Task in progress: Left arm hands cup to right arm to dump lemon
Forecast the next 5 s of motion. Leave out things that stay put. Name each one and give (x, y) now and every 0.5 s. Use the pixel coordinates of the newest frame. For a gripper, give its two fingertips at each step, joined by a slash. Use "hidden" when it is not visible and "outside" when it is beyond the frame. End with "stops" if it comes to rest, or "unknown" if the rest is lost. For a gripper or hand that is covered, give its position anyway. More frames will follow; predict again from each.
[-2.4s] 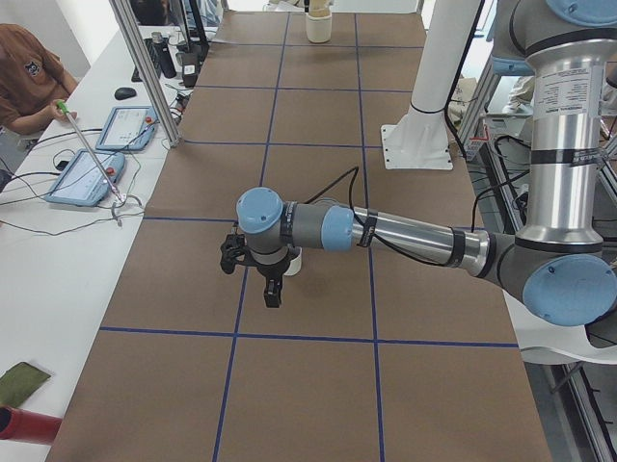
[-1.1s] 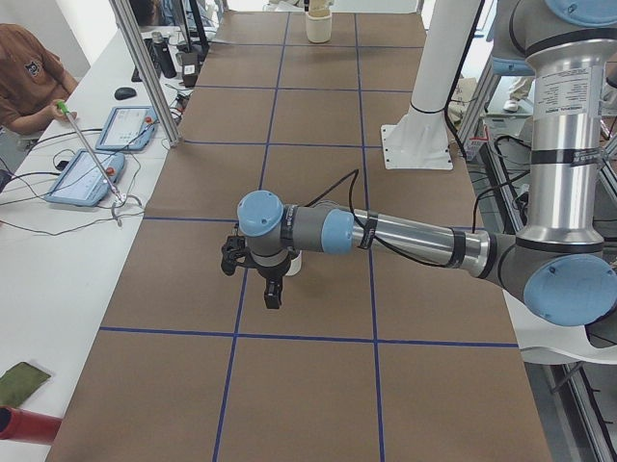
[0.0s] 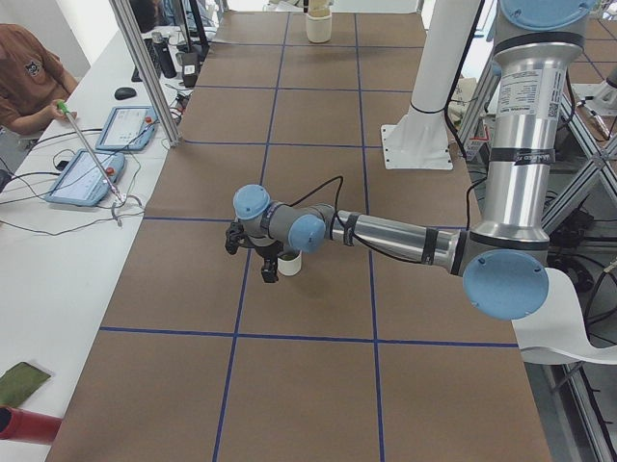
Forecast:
white mug: (288, 262) (288, 262) (288, 262) (288, 262) (289, 257) (287, 235) (279, 187) (272, 139) (269, 121) (268, 113) (267, 111)
robot's left gripper: (275, 279)/(281, 252) (280, 278)/(285, 252) (280, 278)/(285, 253) (282, 277)/(286, 256) (285, 261)/(286, 258) (282, 226)/(282, 225) (269, 171)/(269, 170) (273, 138)/(273, 137) (272, 120)/(272, 119) (274, 112)/(273, 112) (270, 111)/(270, 110)
robot's right gripper: (309, 16)/(309, 8) (310, 17)/(309, 10) (310, 19)/(310, 11) (310, 20)/(310, 12) (310, 21)/(309, 13) (307, 22)/(305, 15) (302, 26)/(297, 21) (289, 46)/(284, 39) (280, 64)/(275, 56) (283, 82)/(277, 73) (289, 92)/(283, 82)

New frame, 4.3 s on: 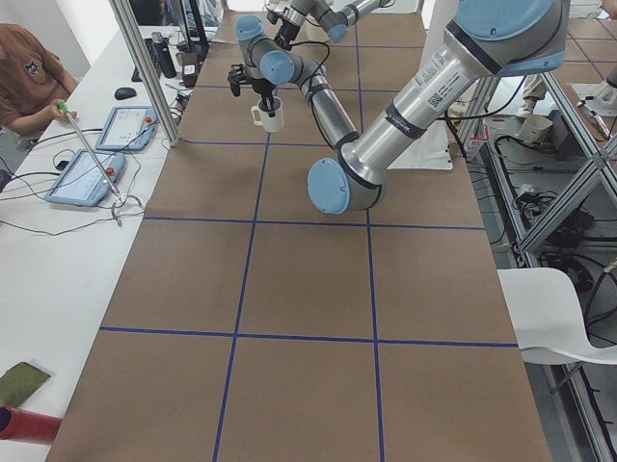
white mug: (269, 115) (268, 112) (265, 108) (261, 104) (269, 99) (278, 94) (282, 94) (286, 94) (290, 94) (293, 94) (295, 95)
robot's left gripper: (274, 114)/(274, 114) (271, 110)/(271, 110) (268, 110)/(268, 109) (267, 103)/(267, 102) (276, 96)/(276, 95) (283, 93)/(283, 92) (288, 92)/(288, 92) (291, 92)/(290, 92) (295, 92)/(295, 92) (299, 93)/(299, 92) (302, 93)/(302, 92)
robot's right gripper: (281, 75)/(275, 67) (286, 89)/(280, 80) (293, 93)/(287, 84) (302, 100)/(296, 90) (303, 104)/(298, 92) (302, 102)/(298, 89) (303, 103)/(299, 91) (303, 104)/(299, 92) stops

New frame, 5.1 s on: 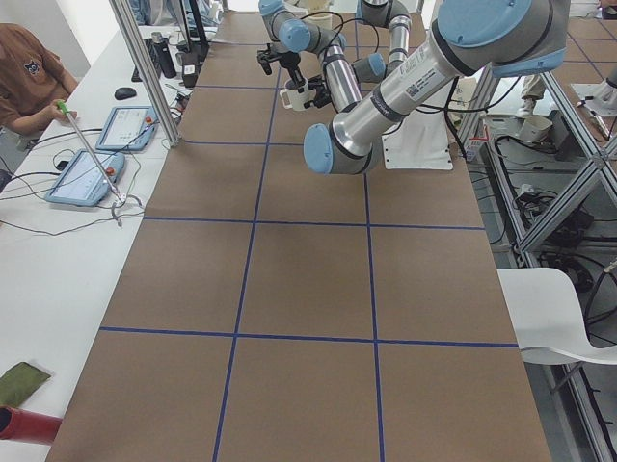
white mug: (296, 95) (298, 95) (299, 95) (299, 95) (299, 94) (300, 86) (301, 77) hidden hidden hidden hidden
robot's left gripper: (302, 93)/(302, 92) (304, 94)/(304, 94) (304, 94)/(304, 94) (304, 94)/(304, 94) (306, 95)/(303, 89) (302, 87)/(294, 72) (294, 89)/(285, 74) (292, 95)/(284, 80) (292, 100)/(283, 85) stops
robot's right gripper: (306, 108)/(301, 94) (305, 107)/(301, 94) (305, 107)/(301, 93) (305, 106)/(301, 93) (305, 105)/(301, 94) (306, 104)/(302, 93) (305, 86)/(300, 79) (305, 50)/(301, 47) (311, 29)/(307, 32) (316, 24)/(313, 27) (320, 18)/(318, 23)

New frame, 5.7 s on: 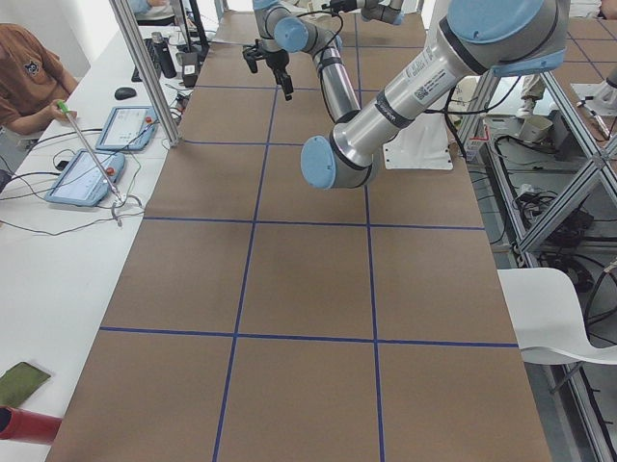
robot's right gripper: (325, 8)/(324, 17) (325, 4)/(325, 17) (324, 2)/(325, 16) (323, 2)/(324, 18) outside/(324, 15) outside/(324, 12) outside/(323, 12) outside/(323, 12) outside/(323, 13) (317, 3)/(319, 21) (313, 10)/(314, 27)

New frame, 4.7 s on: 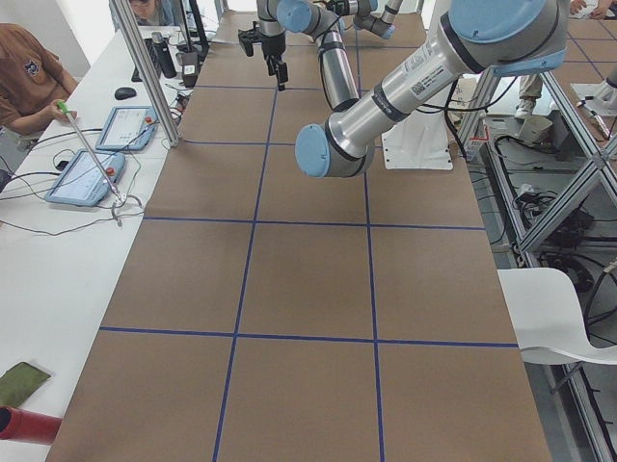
robot's left gripper: (282, 91)/(273, 77) (282, 90)/(273, 76) (282, 91)/(273, 77) (281, 90)/(273, 75) (277, 92)/(269, 76) (275, 90)/(268, 73) (273, 94)/(266, 80) (280, 96)/(274, 84) (286, 98)/(281, 88) (287, 100)/(282, 92) (287, 102)/(283, 95)
robot's right gripper: (315, 6)/(317, 23) (310, 15)/(311, 31) (300, 31)/(302, 44) (288, 61)/(288, 66) (289, 90)/(286, 86) (283, 104)/(280, 97) (283, 111)/(279, 102) stops

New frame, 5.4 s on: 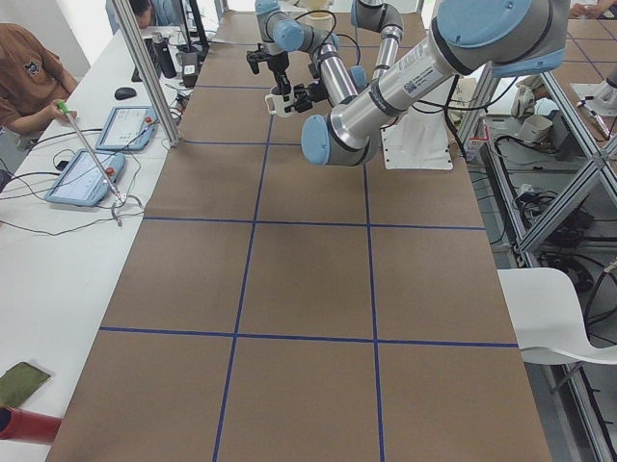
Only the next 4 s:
white mug: (281, 101) (281, 101) (281, 101) (281, 101) (282, 100) (282, 100) (273, 106) (260, 113) (247, 121)
robot's left gripper: (287, 102)/(284, 96) (288, 102)/(284, 96) (288, 102)/(285, 96) (288, 102)/(285, 97) (289, 99)/(289, 98) (288, 98)/(288, 98) (279, 96)/(279, 95) (262, 90)/(262, 89) (250, 108)/(249, 107)

